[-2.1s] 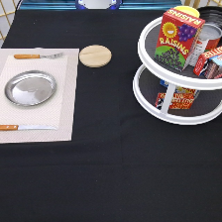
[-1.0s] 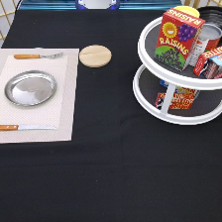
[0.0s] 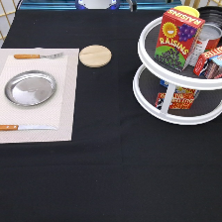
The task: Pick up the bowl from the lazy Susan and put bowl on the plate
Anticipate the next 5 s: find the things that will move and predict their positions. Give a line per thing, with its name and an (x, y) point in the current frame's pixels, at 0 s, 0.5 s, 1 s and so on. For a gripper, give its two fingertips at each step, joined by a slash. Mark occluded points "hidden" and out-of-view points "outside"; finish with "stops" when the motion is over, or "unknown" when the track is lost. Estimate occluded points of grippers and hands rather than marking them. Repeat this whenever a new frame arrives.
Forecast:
black bowl: (212, 22) (212, 22) (212, 22) (212, 22) (212, 22) (206, 20) (194, 19) (188, 19) (186, 19) stops
red raisins box: (179, 40) (179, 40) (179, 40) (179, 40) (179, 40) (187, 44) (205, 48) (214, 49) (218, 49) stops
green and yellow canister: (182, 29) (182, 29) (182, 29) (182, 29) (182, 29) (183, 33) (190, 38) (195, 40) (197, 40) stops
yellow and blue can: hidden hidden hidden hidden hidden (158, 66) (153, 74) (152, 79) stops
gripper: (137, 9)/(165, 3) (136, 17)/(164, 8) (135, 27)/(161, 17) (136, 40)/(159, 29) (134, 48)/(156, 37) (134, 54)/(156, 42) (135, 65)/(158, 53) (137, 70)/(162, 58) (130, 52)/(156, 37) (127, 35)/(150, 21) (128, 35)/(151, 22)

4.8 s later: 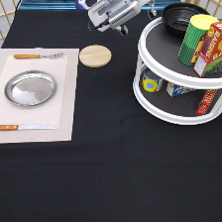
black bowl: (186, 19) (186, 20) (185, 20) (182, 25) (175, 31) (175, 32) (174, 34) (174, 34) (174, 34) (174, 34) (175, 32)
white two-tier lazy Susan: (187, 69) (187, 69) (188, 69) (193, 70) stops
red raisins box: (218, 49) (218, 49) (220, 50) (220, 55) hidden hidden hidden hidden hidden hidden hidden
green and yellow canister: (197, 40) (198, 40) (199, 41) (213, 43) (220, 42) (220, 41) stops
yellow and blue can: (152, 80) (152, 80) (153, 82) (163, 90) (173, 98) (177, 99) (181, 100) stops
gripper: (127, 33)/(150, 19) (130, 40)/(151, 29) (132, 44)/(153, 34) (133, 52)/(155, 44) (137, 61)/(159, 55) (143, 64)/(165, 59) (133, 47)/(158, 35) (132, 28)/(158, 12) (133, 26)/(161, 14) (138, 36)/(164, 26) (137, 35)/(160, 28)

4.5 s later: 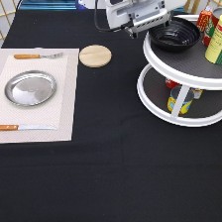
black bowl: (174, 34) (175, 32) (176, 30) (174, 18) (153, 12) (117, 27) (87, 40) (61, 49) (39, 57) (23, 63) (18, 74)
gripper: (138, 36)/(164, 26) (137, 35)/(160, 28) (148, 32)/(153, 31) (153, 14)/(153, 14) (129, 4)/(130, 4) (96, 21)/(96, 21) (66, 36)/(67, 36) (44, 43)/(45, 43) (27, 48)/(27, 48) (20, 50)/(20, 50) (21, 58)/(21, 58)

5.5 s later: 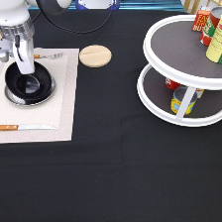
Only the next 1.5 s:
gripper: (33, 67)/(33, 67) (35, 69)/(35, 69) (37, 61)/(34, 71) (34, 44)/(30, 61)

